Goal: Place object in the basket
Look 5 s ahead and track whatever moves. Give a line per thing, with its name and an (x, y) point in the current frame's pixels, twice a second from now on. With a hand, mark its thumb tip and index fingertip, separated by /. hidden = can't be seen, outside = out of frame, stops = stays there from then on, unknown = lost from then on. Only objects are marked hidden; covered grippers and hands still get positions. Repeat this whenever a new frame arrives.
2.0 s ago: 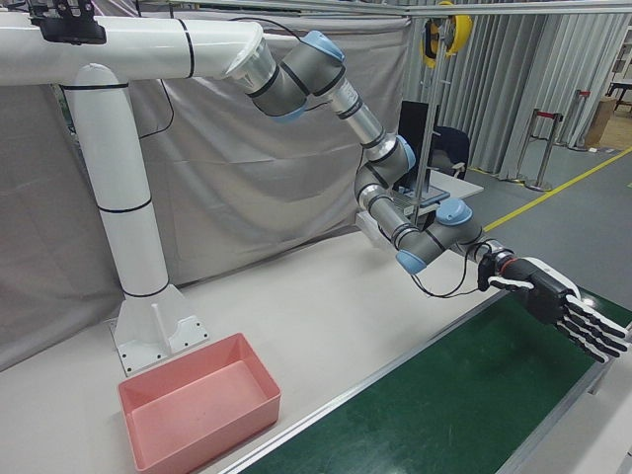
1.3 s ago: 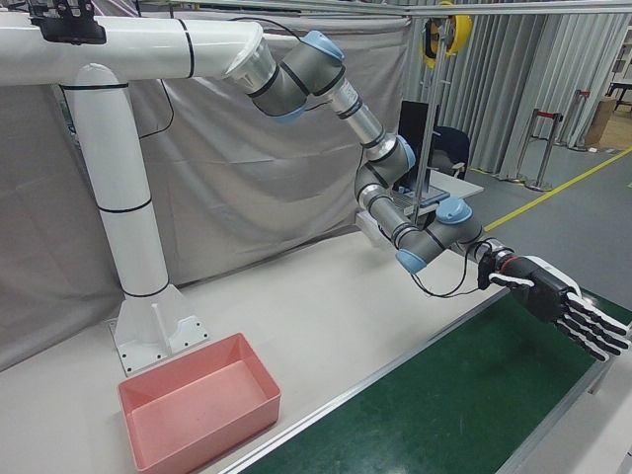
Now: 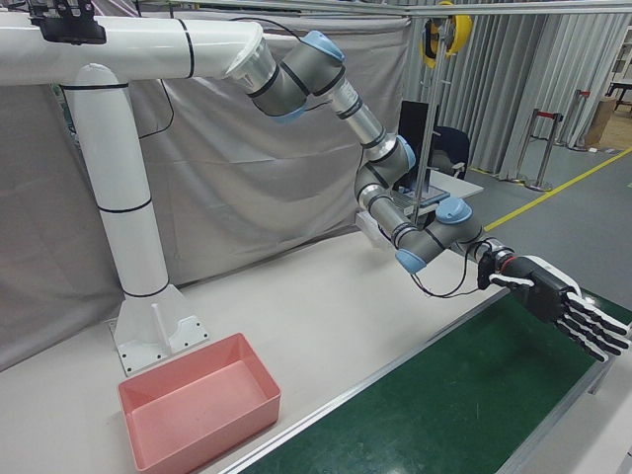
orange drink bottle with yellow cap: hidden hidden hidden (271, 472) (285, 472) (299, 472) (313, 468) (327, 464) (340, 457) (352, 450) (364, 443)
five-fingered robot hand: (490, 278)/(629, 332) (482, 285)/(624, 343) (474, 292)/(619, 355) (466, 299)/(614, 366) (440, 309)/(588, 380) (416, 322)/(565, 395) (396, 336)/(547, 412) (376, 351)/(529, 428) (358, 363)/(509, 443) (341, 373)/(488, 458) (324, 384)/(467, 472)

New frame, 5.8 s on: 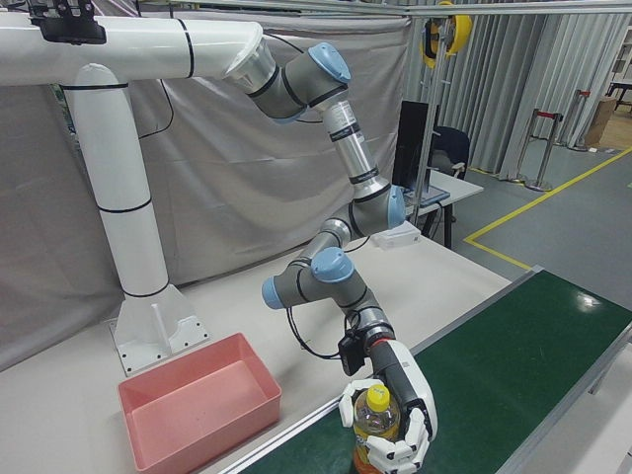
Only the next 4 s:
orange drink bottle with yellow cap: (374, 437) (336, 414) (284, 389) (219, 363) (163, 344) (144, 354) (138, 367) (194, 391) (227, 405)
pink plastic basket: (199, 405) (199, 405) (199, 405) (199, 405) (199, 405) (199, 405) (198, 406) (192, 411) (188, 414)
five-fingered robot hand: (347, 424)/(368, 442) (302, 402)/(324, 426) (252, 374)/(266, 405) (195, 338)/(192, 380) (145, 311)/(126, 363) (121, 320)/(91, 383) (103, 325)/(65, 400) (109, 314)/(81, 408) (113, 307)/(91, 413)

